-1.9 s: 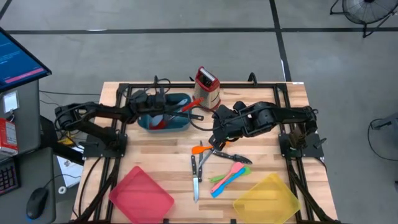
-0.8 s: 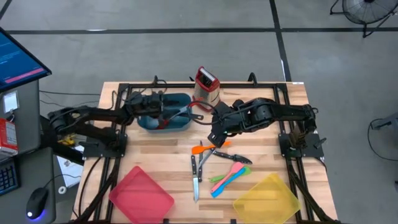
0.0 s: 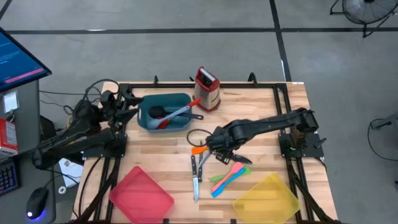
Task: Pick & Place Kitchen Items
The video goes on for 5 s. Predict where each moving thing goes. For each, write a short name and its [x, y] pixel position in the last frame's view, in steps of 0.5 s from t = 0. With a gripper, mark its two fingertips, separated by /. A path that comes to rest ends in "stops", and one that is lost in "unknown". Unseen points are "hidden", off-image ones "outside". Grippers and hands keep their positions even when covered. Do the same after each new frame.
orange spatula: [208, 147] [208, 147] [208, 147] [209, 141] [211, 139] [223, 156] [197, 135] [182, 104] [172, 110] [170, 106] [169, 106]
robot's left gripper: [144, 99]/[141, 108] [149, 107]/[148, 115] [149, 108]/[148, 116] [149, 109]/[148, 116] [149, 110]/[149, 115] [149, 112]/[148, 118] [159, 119]/[155, 127] [167, 108]/[161, 120] [179, 109]/[174, 121] [182, 111]/[176, 122] [180, 113]/[178, 118]
robot's right gripper: [227, 149]/[232, 139] [223, 150]/[226, 140] [224, 148]/[226, 139] [226, 146]/[226, 143] [227, 146]/[228, 143] [252, 163]/[252, 160] [215, 149]/[215, 146] [194, 120]/[195, 117] [184, 124]/[185, 121] [181, 121]/[182, 118] [180, 122]/[181, 120]

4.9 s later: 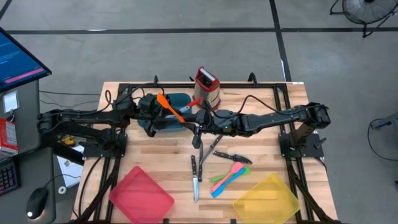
orange spatula: [169, 106] [170, 105] [158, 132] [146, 159] [135, 181] [133, 186] [139, 180] [145, 177] stops
pink plastic tray: [141, 198] [141, 198] [141, 198] [141, 198] [141, 192] [140, 180] [139, 174] stops
robot's left gripper: [181, 112]/[178, 119] [180, 115]/[179, 115] [171, 126]/[171, 126] [145, 166]/[145, 166] [127, 187]/[127, 187] [127, 188]/[126, 189] [135, 180]/[135, 181] [135, 178]/[134, 183] [124, 185]/[121, 191] [112, 191]/[110, 197] [114, 193]/[111, 199]
robot's right gripper: [180, 122]/[181, 119] [180, 123]/[181, 120] [197, 127]/[199, 118] [208, 128]/[211, 119] [207, 129]/[209, 121] [207, 129]/[209, 121] [207, 128]/[209, 121] [207, 128]/[209, 121] [207, 128]/[210, 121] [213, 130]/[216, 124] [223, 149]/[227, 140]

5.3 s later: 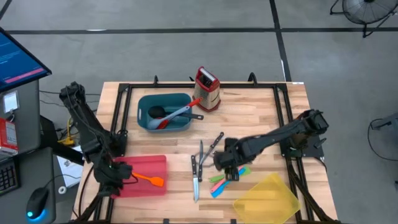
pink spatula: [229, 175] [229, 175] [229, 175] [228, 175] [225, 173] [218, 167] [204, 156] [190, 146] [181, 140] stops
robot's left gripper: [121, 191]/[118, 196] [136, 177]/[134, 182] [139, 173]/[137, 179] [140, 172]/[138, 177] [140, 172]/[139, 177] [143, 168]/[141, 173] [149, 149]/[149, 157] [159, 139]/[157, 151] [175, 134]/[174, 145] [182, 136]/[179, 146] [181, 139]/[181, 139]
robot's right gripper: [225, 167]/[225, 156] [225, 178]/[223, 168] [226, 179]/[223, 169] [228, 177]/[226, 167] [227, 174]/[227, 173] [220, 170]/[220, 170] [204, 154]/[204, 154] [186, 142]/[186, 142] [180, 140]/[180, 140] stops

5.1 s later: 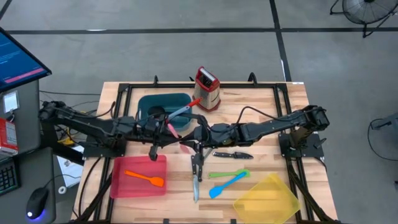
orange spatula: [146, 178] [146, 178] [146, 178] [146, 184] [146, 208] [146, 206] [146, 204] stops
pink spatula: [179, 139] [165, 155] [150, 172] [139, 181] [126, 190] [134, 180] [138, 174] [136, 177] [135, 186] [139, 190] [141, 191]
pink plastic tray: [139, 177] [139, 177] [139, 177] [139, 182] [140, 202] [140, 201] [141, 197] [141, 195] stops
robot's left gripper: [181, 140]/[181, 140] [166, 155]/[166, 155] [155, 171]/[155, 171] [146, 189]/[146, 189] [134, 198]/[134, 198] [144, 182]/[144, 182] [146, 174]/[146, 174] [143, 185]/[143, 185] [138, 192]/[138, 192] [137, 192]/[136, 194] [144, 187]/[141, 194]
robot's right gripper: [180, 141]/[180, 139] [198, 145]/[198, 142] [198, 143]/[198, 140] [198, 147]/[198, 144] [198, 150]/[199, 147] [201, 154]/[202, 152] [201, 158]/[202, 156] [202, 160]/[203, 157] [200, 163]/[201, 160] [199, 164]/[200, 161] [207, 164]/[208, 160]

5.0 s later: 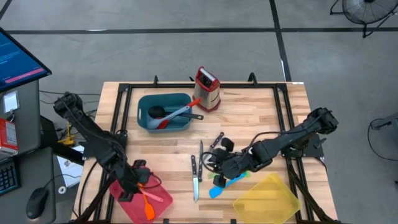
robot's left gripper: [144, 187]/[141, 194] [147, 167]/[143, 174] stops
robot's right gripper: [207, 164]/[208, 160] [219, 173]/[221, 162] [221, 179]/[222, 169] [221, 177]/[221, 167] [224, 176]/[224, 168] [224, 172]/[224, 171] [219, 171]/[219, 171] [209, 175]/[210, 166] [205, 174]/[206, 165] [210, 172]/[210, 165] [210, 168]/[210, 168]

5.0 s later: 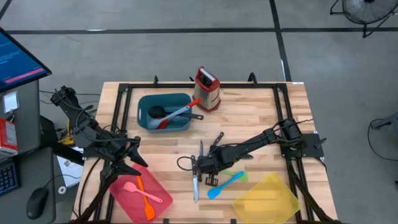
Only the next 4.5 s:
blue spatula: [224, 185] [224, 187] [224, 188] [224, 187] [223, 184] [222, 182] [220, 178] [214, 163] [201, 146] [188, 129]
green spatula: [230, 173] [231, 175] [231, 177] [231, 177] [231, 177] [231, 178] [229, 176] [225, 168] stops
robot's left gripper: [147, 167]/[141, 174] [147, 167]/[141, 174] [147, 167]/[141, 174] [147, 167]/[141, 174] [147, 167]/[141, 174] [147, 166]/[142, 173] [148, 166]/[142, 173] [149, 163]/[144, 171] [152, 153]/[149, 161] [164, 135]/[162, 150]
robot's right gripper: [210, 168]/[210, 168] [212, 165]/[212, 165] [226, 171]/[226, 169] [232, 190]/[231, 175] [236, 188]/[236, 175] [233, 178]/[233, 176] [232, 177]/[231, 174] [226, 165]/[226, 163] [212, 157]/[213, 154] [190, 143]/[191, 141]

